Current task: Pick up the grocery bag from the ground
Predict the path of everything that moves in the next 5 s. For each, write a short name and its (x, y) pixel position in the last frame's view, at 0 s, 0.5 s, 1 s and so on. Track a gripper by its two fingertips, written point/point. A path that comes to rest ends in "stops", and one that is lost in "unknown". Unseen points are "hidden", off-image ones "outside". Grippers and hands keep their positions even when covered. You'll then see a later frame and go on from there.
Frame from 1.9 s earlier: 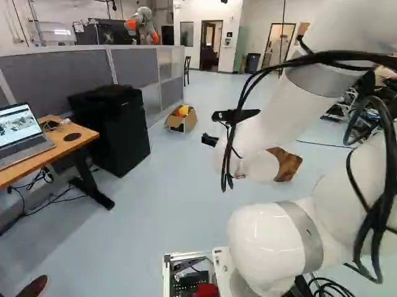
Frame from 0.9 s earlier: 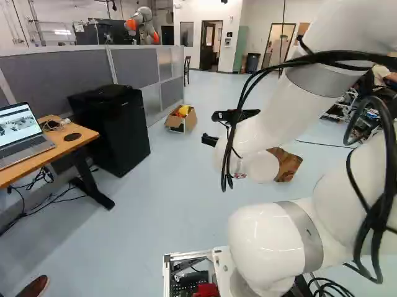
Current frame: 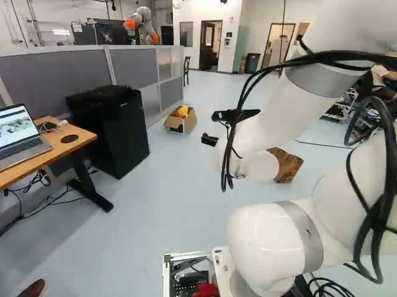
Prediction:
brown paper grocery bag: (282, 164) (286, 170) (276, 174) (256, 175) (238, 176) (225, 180) (219, 188) (216, 200) stops

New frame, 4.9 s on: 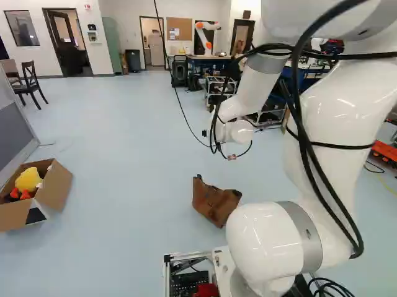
robot's right gripper: (206, 134)/(229, 135) (207, 144)/(229, 145) (207, 153)/(229, 155) (207, 158)/(228, 160) (206, 161)/(227, 163) (206, 164)/(226, 167) (206, 169)/(225, 171) (205, 173)/(225, 174) (205, 180)/(223, 175) (206, 186)/(221, 175) (206, 190)/(220, 179)

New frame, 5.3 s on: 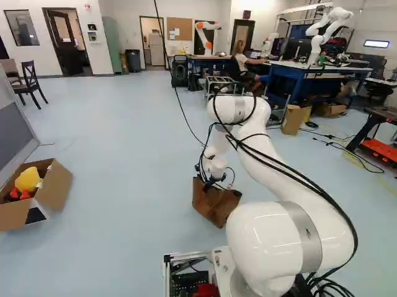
brown paper grocery bag: (215, 202) (215, 202) (215, 202) (215, 202) (215, 202) (215, 203) (213, 200) (214, 197) (215, 194) (215, 190) (216, 186)
robot's right gripper: (206, 192)/(220, 181) (205, 195)/(219, 184) (205, 198)/(219, 188) (206, 198)/(217, 190) (212, 195)/(212, 194) (212, 193)/(212, 193) (212, 190)/(213, 190) (213, 187)/(213, 186) (213, 183)/(213, 183) (213, 179)/(214, 179) (214, 176)/(214, 175)

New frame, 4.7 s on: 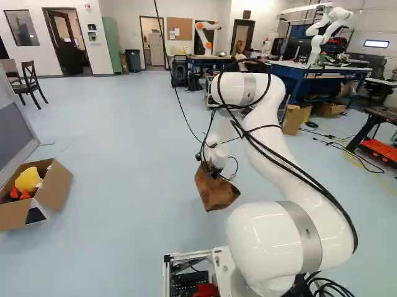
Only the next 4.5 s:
brown paper grocery bag: (216, 189) (216, 185) (217, 182) (218, 179) (220, 176) (220, 174) (221, 172) (221, 164) (220, 155) (220, 147)
robot's right gripper: (214, 178)/(214, 178) (214, 174)/(215, 174) (215, 171)/(215, 170) (216, 168)/(216, 167) (217, 165)/(217, 164) (218, 162)/(218, 161) (218, 161)/(218, 160) (218, 156)/(218, 156) (218, 150)/(218, 149) (217, 142)/(218, 142)

